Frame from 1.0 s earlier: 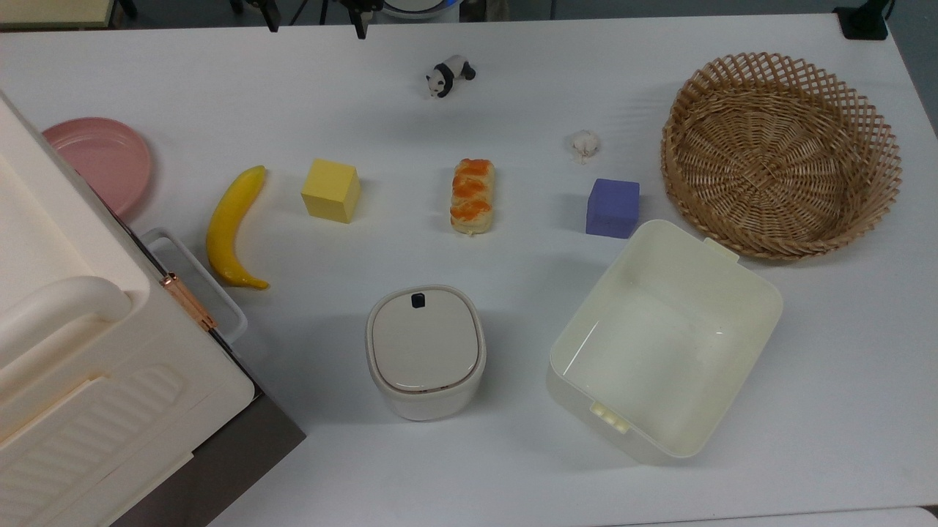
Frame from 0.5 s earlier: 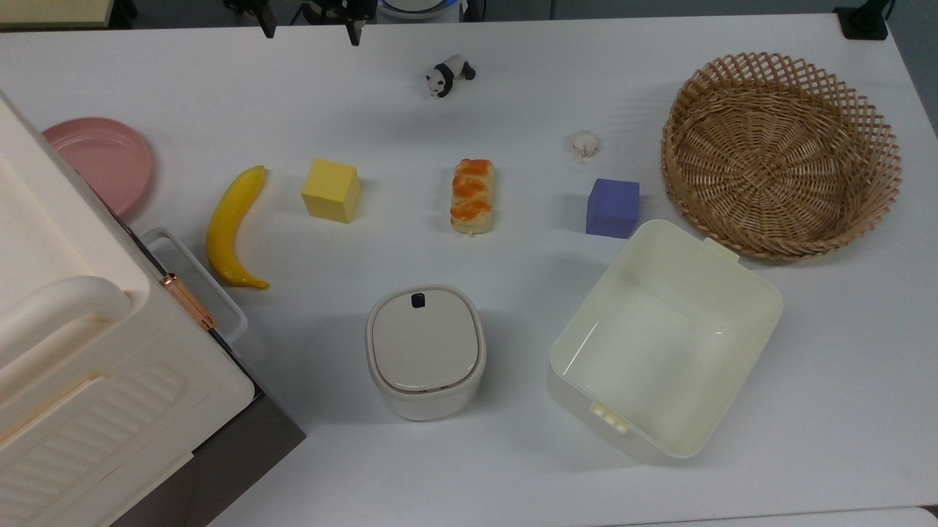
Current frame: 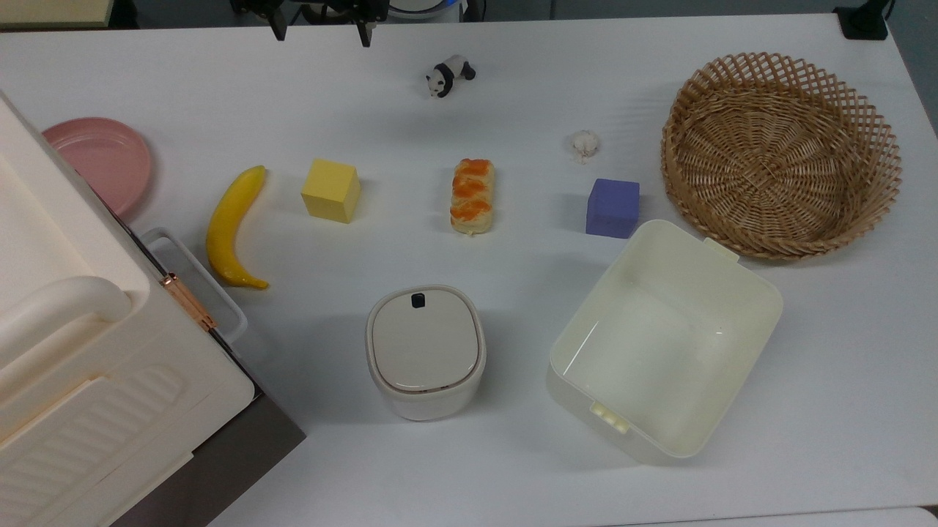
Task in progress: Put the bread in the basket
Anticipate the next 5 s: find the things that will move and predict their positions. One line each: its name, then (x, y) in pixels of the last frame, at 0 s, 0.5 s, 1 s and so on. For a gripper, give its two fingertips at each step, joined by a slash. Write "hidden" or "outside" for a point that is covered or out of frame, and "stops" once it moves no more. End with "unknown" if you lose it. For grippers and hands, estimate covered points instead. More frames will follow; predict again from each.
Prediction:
golden bread roll: (472, 196) (472, 196) (472, 196) (472, 196) (472, 196) (472, 196) (472, 196) (471, 197) (460, 192) (439, 156) (495, 142)
gripper: (290, 39)/(365, 44) (301, 39)/(377, 43) (294, 27)/(370, 31) (289, 31)/(367, 35) (303, 51)/(380, 53) (376, 134)/(445, 134) (441, 183)/(499, 190) (450, 196)/(493, 203) (456, 197)/(478, 200) (415, 152)/(443, 157) (484, 143)/(513, 145)

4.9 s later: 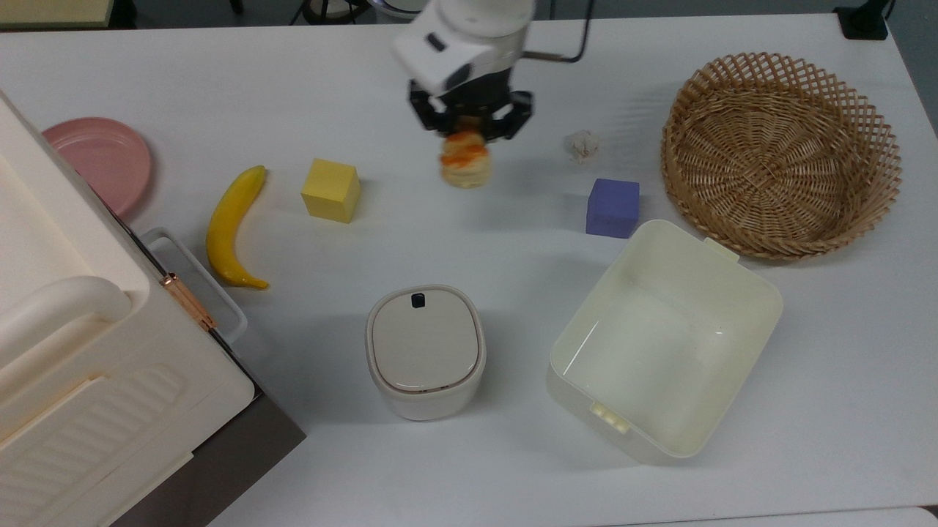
golden bread roll: (466, 149) (639, 109) (699, 106) (738, 106) (763, 145) (790, 189) (799, 195) stops
gripper: (454, 147)/(483, 150) (618, 111)/(647, 112) (699, 96)/(727, 97) (710, 113)/(746, 115) (713, 103)/(774, 108) (709, 103)/(776, 108) (663, 70)/(731, 68) (517, 98)/(590, 97) (380, 63)/(457, 65) (345, 68)/(422, 72) (325, 54)/(403, 53)

